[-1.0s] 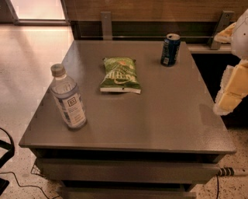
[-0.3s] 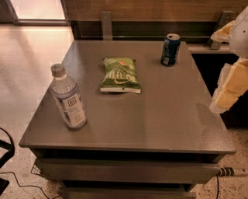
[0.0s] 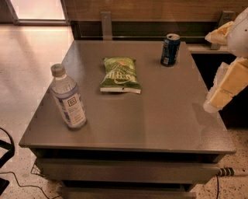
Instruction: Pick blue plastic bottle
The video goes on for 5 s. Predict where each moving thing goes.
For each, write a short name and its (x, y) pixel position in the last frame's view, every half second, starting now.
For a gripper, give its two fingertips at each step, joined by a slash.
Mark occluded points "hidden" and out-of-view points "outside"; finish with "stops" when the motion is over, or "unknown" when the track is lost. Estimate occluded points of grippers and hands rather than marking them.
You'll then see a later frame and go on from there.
robot gripper: (207, 109)/(206, 38) (182, 117)/(186, 50) (161, 122)/(169, 57) (152, 122)/(159, 54) (142, 121)/(150, 58) (126, 121)/(136, 63) (111, 123)/(122, 67) (93, 125)/(103, 69) (74, 127)/(84, 71) (65, 126)/(74, 76) (57, 113)/(65, 86)

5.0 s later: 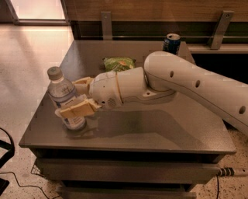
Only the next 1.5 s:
clear plastic water bottle: (67, 100) (65, 101) (62, 99) (61, 96)
robot gripper: (57, 113)/(65, 86) (55, 113)/(63, 87) (53, 112)/(61, 85) (52, 110)/(59, 82)

